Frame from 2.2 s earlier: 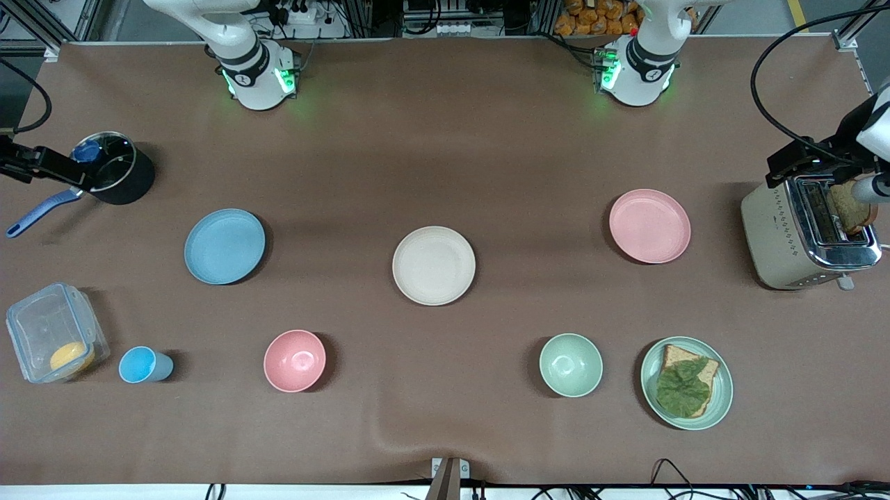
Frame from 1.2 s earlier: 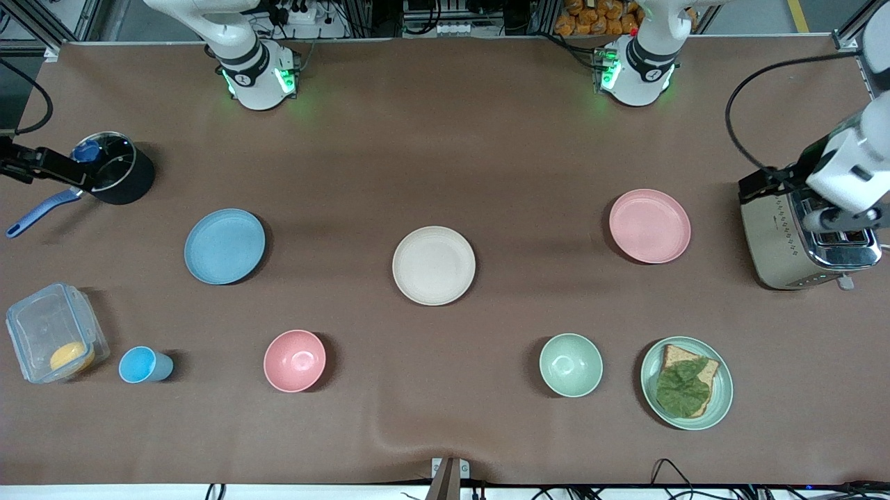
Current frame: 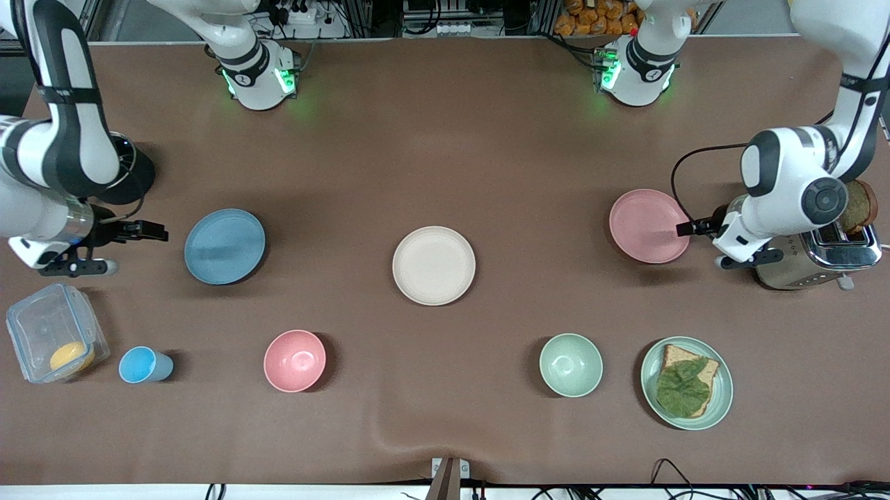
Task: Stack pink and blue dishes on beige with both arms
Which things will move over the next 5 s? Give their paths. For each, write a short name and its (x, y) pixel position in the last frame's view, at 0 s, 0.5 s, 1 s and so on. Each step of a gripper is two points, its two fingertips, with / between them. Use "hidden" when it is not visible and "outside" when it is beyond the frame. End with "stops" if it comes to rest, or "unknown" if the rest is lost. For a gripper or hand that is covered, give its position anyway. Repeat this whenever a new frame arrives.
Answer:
pink plate: (649, 226) (649, 226) (650, 226) (653, 231) (652, 243) (641, 248) (597, 258) (515, 273) (461, 281) (441, 271) (433, 265)
robot's left gripper: (681, 232)/(717, 226) (674, 236)/(704, 230) (681, 234)/(706, 229) (685, 233)/(697, 231) (687, 237)/(690, 236) (690, 238)/(692, 238) (650, 245)/(652, 245) (546, 255)/(548, 255) (495, 264)/(496, 263) (474, 253)/(476, 252) (467, 248)/(469, 248)
robot's right gripper: (126, 238)/(164, 237) (154, 246)/(185, 241) (168, 249)/(197, 246) (180, 251)/(204, 248) (198, 250)/(200, 249) (197, 250)/(198, 249) (195, 250)/(197, 250) (192, 253)/(193, 252) (188, 254)/(189, 254) (191, 253)/(193, 252) (196, 251)/(198, 251)

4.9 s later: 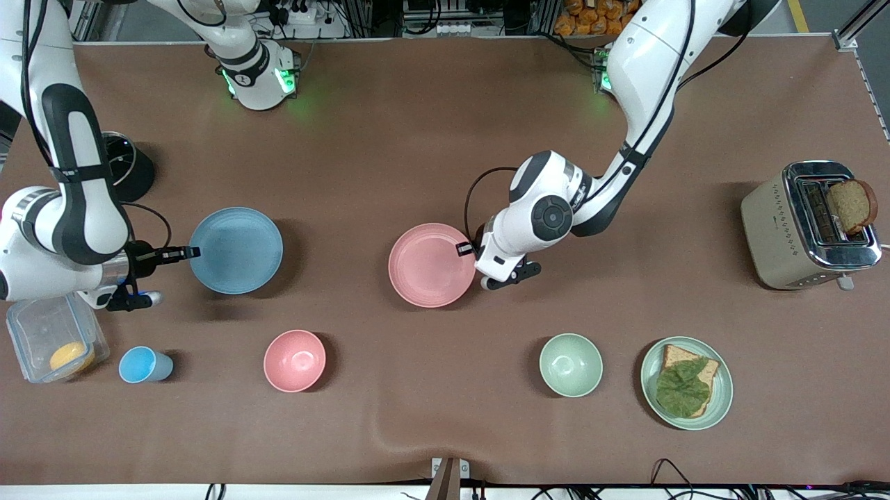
blue plate: (235, 250) (237, 250) (237, 251) (240, 254) (253, 256) (272, 258) (315, 262) (373, 265) (417, 261) (428, 260) (432, 261)
robot's left gripper: (467, 248)/(469, 248) (468, 248)/(470, 248) (468, 244)/(470, 244) (466, 244)/(469, 243) (464, 264)/(490, 256) (553, 276)/(594, 264) (628, 265)/(675, 257) (667, 239)/(720, 231) (684, 213)/(741, 205) (689, 205)/(747, 197) (713, 191)/(773, 184)
robot's right gripper: (196, 251)/(198, 251) (198, 252)/(200, 251) (198, 252)/(200, 252) (200, 255)/(202, 255) (210, 255)/(211, 255) (230, 255)/(232, 255) (272, 256)/(274, 256) (332, 259)/(333, 260) (381, 252)/(383, 253) (392, 254)/(396, 254) (383, 259)/(410, 263)

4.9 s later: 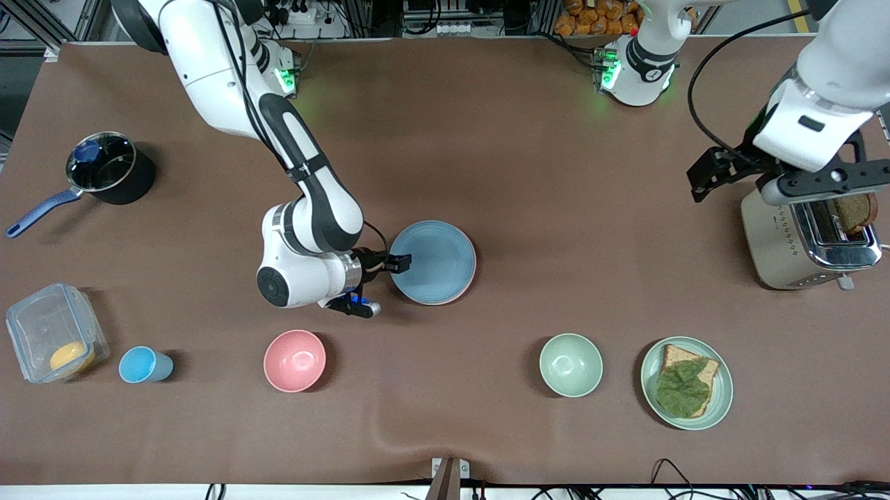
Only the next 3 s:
robot's left gripper: (699, 197)/(758, 188) (761, 189)/(825, 182) (754, 183)/(816, 178) (750, 182)/(813, 177) (750, 181)/(813, 176) (757, 174)/(820, 169) (758, 170)/(822, 165)
robot's right gripper: (388, 254)/(410, 258) (359, 271)/(390, 278) (296, 284)/(331, 290) (215, 290)/(254, 295) (114, 264)/(159, 270) (49, 196)/(99, 205) (23, 181)/(80, 190)

